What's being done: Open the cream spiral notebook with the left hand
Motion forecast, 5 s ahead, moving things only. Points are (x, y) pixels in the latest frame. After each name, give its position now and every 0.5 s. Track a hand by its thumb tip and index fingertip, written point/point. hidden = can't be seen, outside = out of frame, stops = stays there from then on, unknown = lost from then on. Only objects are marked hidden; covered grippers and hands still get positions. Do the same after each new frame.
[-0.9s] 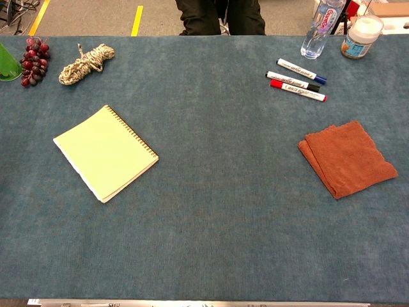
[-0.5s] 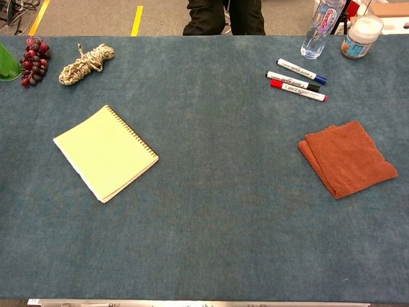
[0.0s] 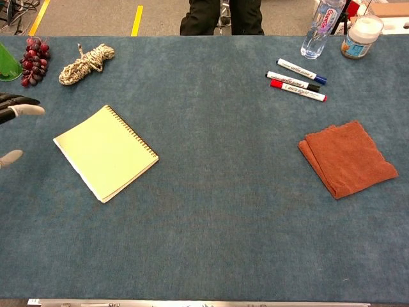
cream spiral notebook: (105, 153) (105, 153) (105, 153) (115, 147) (123, 143) (132, 138) (143, 136) (130, 142) (106, 150) (105, 152) (117, 154)
white and black five-fingered robot hand: (22, 152)/(44, 111) (66, 172)/(93, 139) (79, 175)/(106, 146) (91, 172)/(118, 143) (102, 167)/(125, 141) (118, 155)/(135, 140) (135, 141)/(149, 138) (116, 135)/(129, 137) (90, 133)/(101, 139) (122, 136)/(130, 146) (166, 138)/(174, 148)

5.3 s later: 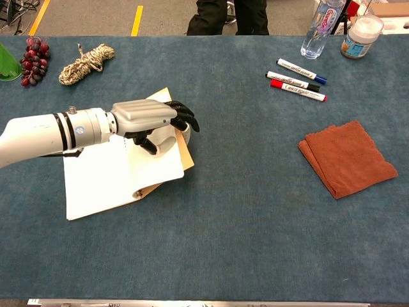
cream spiral notebook: (124, 157) (123, 163) (123, 166) (123, 167) (123, 167) (123, 167) (123, 167) (123, 166) (115, 163) stops
white and black five-fingered robot hand: (174, 139)/(185, 145) (184, 141)/(202, 130) (184, 132)/(204, 107) (169, 117)/(182, 89) (147, 119)/(162, 87) (133, 151)/(159, 109) (137, 172)/(168, 130) (150, 181)/(183, 145) (122, 165)/(151, 118) (45, 137)/(54, 77) outside

